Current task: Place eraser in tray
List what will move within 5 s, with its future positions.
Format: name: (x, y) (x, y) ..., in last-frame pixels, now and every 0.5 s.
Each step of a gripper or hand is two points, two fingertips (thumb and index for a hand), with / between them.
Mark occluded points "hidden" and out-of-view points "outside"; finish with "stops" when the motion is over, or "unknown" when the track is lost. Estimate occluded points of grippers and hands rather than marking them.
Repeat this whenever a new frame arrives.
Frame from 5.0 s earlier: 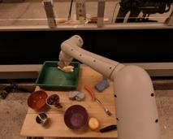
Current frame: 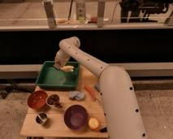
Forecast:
black and grey eraser: (58, 65) (58, 65) (59, 66) (59, 66) (60, 66) (60, 66) (60, 67) (58, 69) (60, 75) (66, 76) (67, 76)
human hand: outside outside outside outside outside (84, 21)/(82, 22) (75, 22)/(72, 22) (76, 22)/(73, 23) (80, 22)/(78, 23) (78, 21)/(75, 21) (71, 22)/(68, 22)
robot's right gripper: (59, 62)/(58, 61) (60, 63)/(59, 62) (61, 63)/(59, 62) (61, 63)/(60, 62) (61, 63)/(60, 62) (62, 63)/(60, 62) (62, 64)/(58, 62) (63, 68)/(50, 63) (64, 68)/(49, 63) stops

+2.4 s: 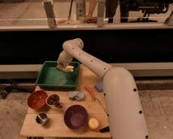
black and grey eraser: (60, 66) (60, 67) (58, 68) (60, 74) (64, 76) (67, 76) stops
human hand: (86, 21)/(84, 22) (75, 21)/(72, 22) (75, 22)/(72, 23) (79, 22)/(77, 23) (79, 22)/(76, 22) (72, 22)/(69, 22) outside outside outside outside outside
robot's right gripper: (62, 63)/(60, 62) (62, 63)/(60, 62) (62, 68)/(52, 63) (64, 68)/(49, 63) stops

